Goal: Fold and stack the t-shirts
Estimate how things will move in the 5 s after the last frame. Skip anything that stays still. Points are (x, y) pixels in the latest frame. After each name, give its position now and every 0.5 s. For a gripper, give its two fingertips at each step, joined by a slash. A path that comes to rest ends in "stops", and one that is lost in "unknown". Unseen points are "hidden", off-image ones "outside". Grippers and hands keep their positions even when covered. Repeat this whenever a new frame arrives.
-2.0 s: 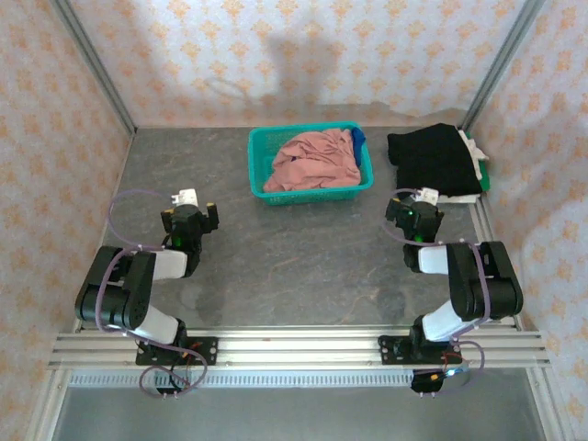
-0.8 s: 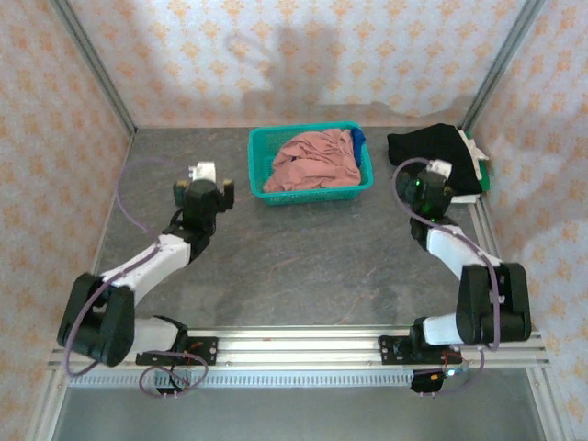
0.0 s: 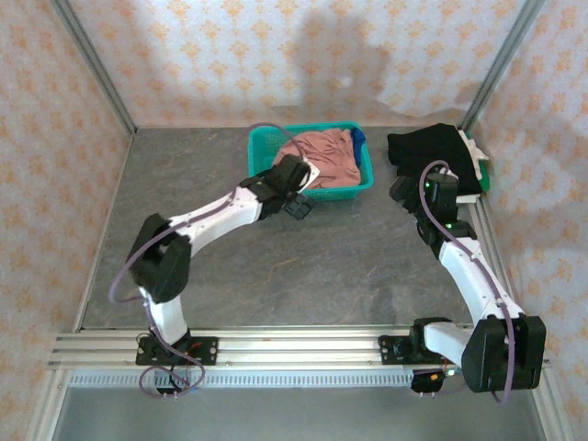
teal plastic basket: (311, 162) (310, 163) (214, 163) (163, 161) (149, 157) stops
pink printed t-shirt: (314, 162) (314, 163) (214, 159) (166, 158) (153, 155) (152, 155) (153, 155) (153, 154) (162, 137) (198, 105) (266, 171)
blue t-shirt: (325, 158) (324, 158) (220, 149) (168, 150) (157, 149) stops
robot's left gripper: (281, 178)/(305, 201) (300, 192)/(306, 201) (242, 181)/(245, 182) (200, 171)/(204, 172) (186, 167)/(189, 168) (177, 158)/(197, 161) (144, 156)/(164, 149) (169, 160)/(169, 160) (148, 107)/(148, 107) (213, 24)/(213, 24) (235, 105)/(260, 100)
robot's right gripper: (401, 185)/(428, 203) (400, 189)/(428, 206) (399, 193)/(427, 210) (398, 193)/(425, 210) (396, 193)/(423, 210) (393, 192)/(420, 210) (391, 189)/(417, 205) (395, 190)/(420, 204) (390, 184)/(413, 197) (380, 160)/(400, 172) (375, 175)/(396, 187)

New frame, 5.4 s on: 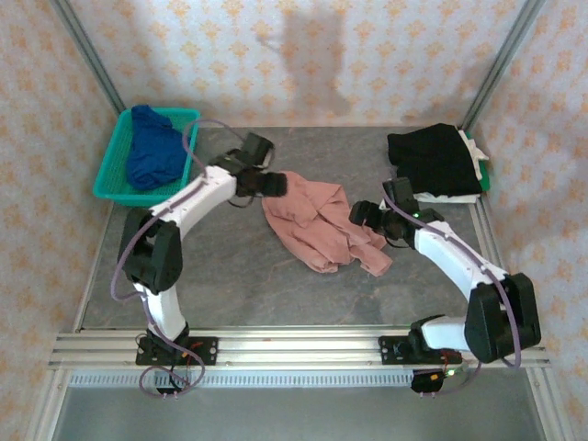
pink printed t-shirt: (322, 223) (322, 225) (317, 222) (298, 220) (292, 227) (293, 226) (297, 215) (298, 196) (294, 196) (296, 195) (282, 187)
robot's left gripper: (254, 188)/(280, 187) (299, 214)/(308, 216) (274, 177)/(274, 177) (198, 177)/(212, 174) (258, 203)/(281, 206) (291, 216)/(291, 216) (252, 179)/(252, 179) (191, 169)/(191, 169) (187, 183)/(187, 183) (193, 193)/(193, 193) (249, 224)/(264, 222)
robot's right gripper: (356, 215)/(379, 224) (355, 227)/(375, 235) (364, 201)/(364, 201) (348, 195)/(361, 197) (339, 231)/(361, 232) (356, 251)/(366, 251) (373, 206)/(373, 206) (330, 101)/(342, 102) (308, 211)/(329, 206) (335, 213)/(340, 213) (296, 152)/(302, 152)

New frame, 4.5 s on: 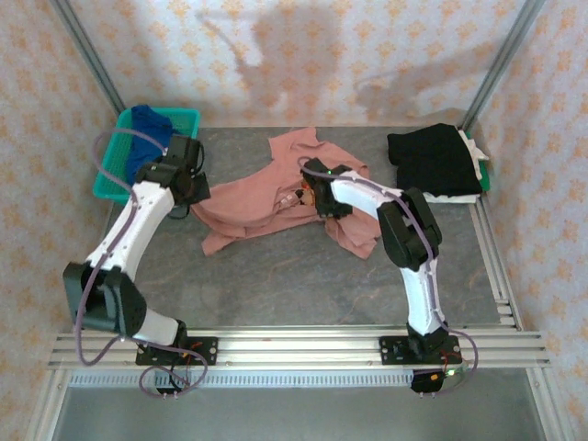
pink printed t-shirt: (296, 195) (282, 187) (280, 188) (282, 188) (286, 188) (299, 188) (307, 189) (307, 193) (305, 196) (290, 197) (274, 163)
robot's left gripper: (193, 194)/(193, 194) (249, 224)/(264, 221) (222, 180)/(246, 171) (235, 161)/(253, 153) (239, 169)/(239, 169) (225, 175)/(239, 169) (233, 186)/(238, 184) (237, 199)/(237, 199) (215, 172)/(215, 172) (158, 140)/(158, 140) (199, 66)/(199, 66)
robot's right gripper: (335, 212)/(339, 212) (296, 151)/(302, 151) (288, 212)/(310, 209) (262, 253)/(284, 245) (300, 241)/(300, 241) (356, 208)/(356, 208) (364, 225)/(379, 223) (361, 238)/(375, 238) (380, 220)/(380, 220) (392, 174)/(393, 174) (375, 84)/(375, 84)

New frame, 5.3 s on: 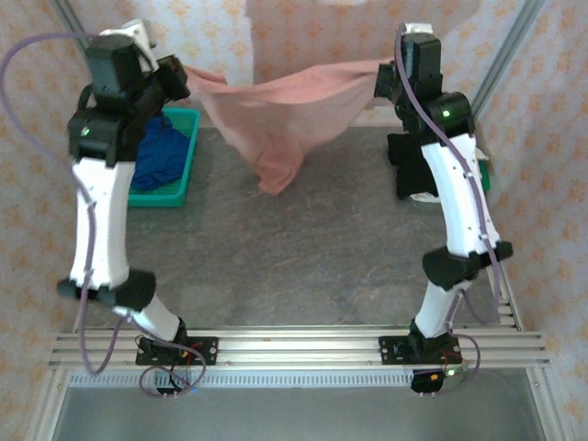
pink printed t-shirt: (280, 113) (293, 193) (294, 202) (294, 202) (294, 204) (294, 204) (294, 205) (289, 213) (289, 215) (290, 220) (292, 229)
robot's left gripper: (176, 66)/(176, 66) (206, 236)/(211, 234) (226, 208)/(239, 204) (228, 268)/(233, 266) (217, 279)/(221, 277) (203, 261)/(218, 254) (208, 269)/(208, 269) (194, 292)/(199, 287) (216, 215)/(231, 207) (231, 210)/(241, 206) (234, 251)/(246, 247)
robot's right gripper: (397, 69)/(397, 69) (380, 221)/(388, 221) (344, 195)/(359, 197) (362, 246)/(376, 250) (382, 253)/(382, 253) (397, 277)/(398, 277) (371, 246)/(386, 253) (358, 236)/(373, 241) (369, 252)/(384, 259) (383, 273)/(391, 278) (376, 220)/(387, 226)

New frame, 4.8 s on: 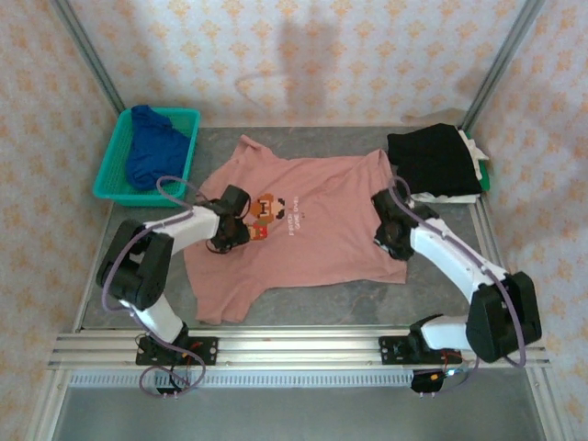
pink printed t-shirt: (291, 228) (293, 231) (294, 232) (294, 232) (294, 232) (295, 230) (296, 233) (297, 238) (297, 243) stops
robot's left gripper: (230, 244)/(241, 240) (232, 205)/(246, 200) (227, 160)/(242, 154) (230, 155)/(245, 148) (246, 148)/(247, 148) (261, 128)/(261, 128) (226, 137)/(251, 132) (221, 184)/(231, 181) (203, 201)/(216, 197) (229, 154)/(245, 149) (255, 177)/(255, 177)
robot's right gripper: (386, 243)/(397, 250) (368, 210)/(378, 214) (359, 197)/(369, 200) (357, 203)/(366, 207) (355, 205)/(363, 208) (355, 206)/(363, 209) (356, 208)/(364, 211) (362, 215)/(369, 218) (369, 225)/(376, 228) (364, 214)/(372, 217) (364, 218)/(371, 221)

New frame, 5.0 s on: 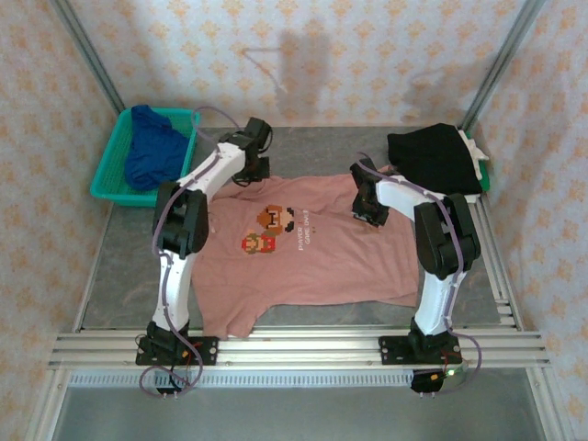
pink printed t-shirt: (299, 246) (299, 246) (299, 246) (299, 246) (299, 245) (299, 243) (299, 241) (296, 240) (293, 239) stops
robot's left gripper: (255, 177)/(255, 177) (252, 179)/(272, 178) (240, 170)/(252, 166) (254, 159)/(254, 159) (246, 151)/(260, 148) (258, 175)/(266, 174) (255, 149)/(255, 149) (236, 144)/(264, 150) (204, 185)/(235, 184) (198, 214)/(226, 208) (198, 228)/(225, 218)
robot's right gripper: (364, 218)/(371, 221) (363, 219)/(370, 222) (363, 219)/(370, 222) (364, 219)/(370, 222) (363, 219)/(370, 222) (363, 219)/(370, 221) (362, 208)/(368, 211) (360, 202)/(366, 204) (369, 221)/(374, 223) (375, 221)/(380, 224) (363, 187)/(368, 189)

